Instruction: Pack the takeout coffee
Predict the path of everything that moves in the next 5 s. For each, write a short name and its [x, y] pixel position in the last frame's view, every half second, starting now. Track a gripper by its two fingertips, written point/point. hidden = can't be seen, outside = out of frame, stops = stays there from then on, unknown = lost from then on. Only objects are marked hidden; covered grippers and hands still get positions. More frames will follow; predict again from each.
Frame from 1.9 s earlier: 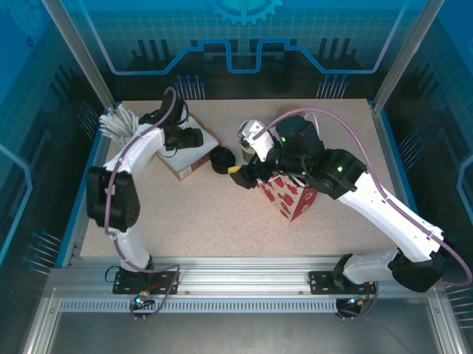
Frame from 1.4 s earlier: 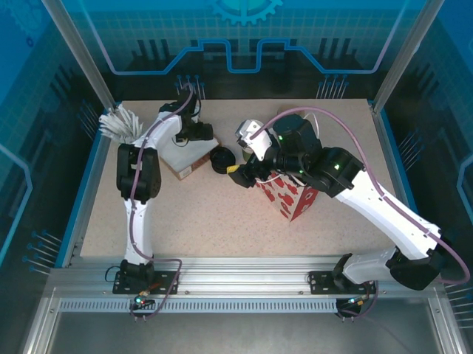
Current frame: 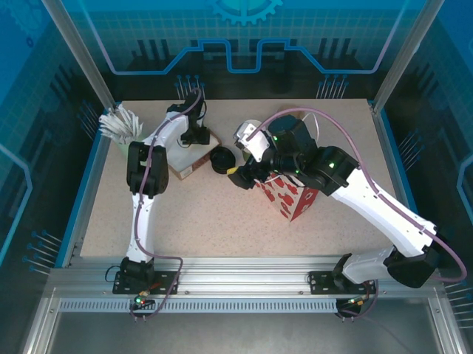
robot's left gripper: [193, 143]/[204, 143] [191, 142]/[205, 142] [192, 144]/[204, 145] [194, 144]/[199, 144] [195, 144]/[195, 144] [191, 130]/[191, 130] [186, 126]/[186, 126] [190, 135]/[196, 134] [188, 146]/[200, 146] [185, 147]/[203, 148] [184, 149]/[199, 151]
robot's right gripper: [230, 171]/[246, 146] [229, 172]/[245, 148] [228, 173]/[243, 149] [228, 172]/[243, 148] [228, 172]/[243, 148] [228, 172]/[243, 148] [225, 166]/[242, 144] [222, 166]/[240, 144] stops

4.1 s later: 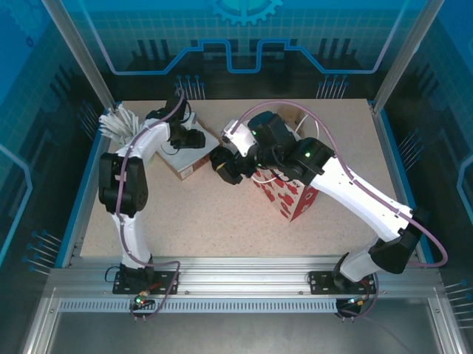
white paper napkin: [185, 142] [185, 143] [185, 144] [186, 144] [186, 143] [183, 142] [178, 131] [186, 129] [194, 128] [201, 130] [238, 122]
robot's left gripper: [188, 146]/[201, 145] [184, 147]/[203, 148] [186, 150]/[197, 151] [188, 150]/[194, 150] [189, 147]/[193, 147] [189, 144]/[190, 144] [182, 128]/[182, 128] [190, 121]/[190, 121] [208, 126]/[208, 125] [212, 125]/[212, 125] [202, 127]/[213, 124]
robot's right gripper: [221, 168]/[238, 146] [221, 168]/[238, 146] [221, 168]/[238, 147] [222, 170]/[239, 149] [221, 171]/[238, 150] [221, 172]/[238, 150] [220, 169]/[238, 148] [208, 151]/[229, 135] [208, 153]/[223, 145] [219, 145]/[219, 145] [259, 133]/[259, 133]

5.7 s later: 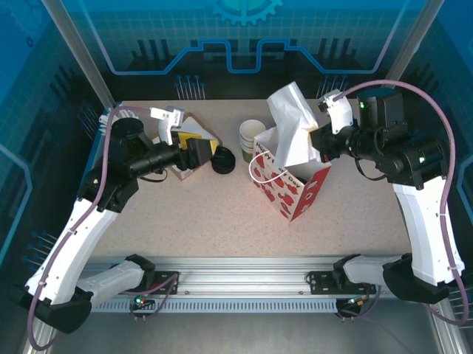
white paper napkin: [295, 126] [299, 132] [301, 132] [296, 136] [289, 145] [290, 155] [290, 157] [289, 157] [288, 154] [285, 155] [281, 158]
robot's left gripper: [202, 138]/[216, 143] [206, 140]/[219, 144] [226, 149]/[235, 152] [282, 162]/[288, 167] [265, 154]/[272, 159] [239, 146]/[248, 150] [231, 144]/[241, 148] [207, 147]/[223, 151] [152, 163]/[180, 160] [131, 166]/[158, 157] [136, 164]/[162, 155]
robot's right gripper: [312, 134]/[312, 134] [319, 139]/[319, 139] [321, 136]/[321, 136] [312, 139]/[312, 139] [300, 156]/[301, 156] [291, 163]/[301, 159] [285, 145]/[298, 140] [289, 146]/[303, 140] [325, 161]/[357, 159] [348, 156]/[378, 164] [325, 157]/[352, 161]

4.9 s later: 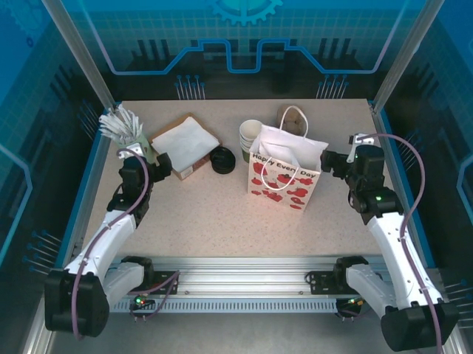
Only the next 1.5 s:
robot's left gripper: [135, 165]/[161, 156] [135, 165]/[160, 156] [144, 168]/[169, 163] [153, 165]/[177, 163]
robot's right gripper: [329, 152]/[358, 157] [336, 158]/[368, 163] [339, 179]/[366, 186] [321, 168]/[347, 171]

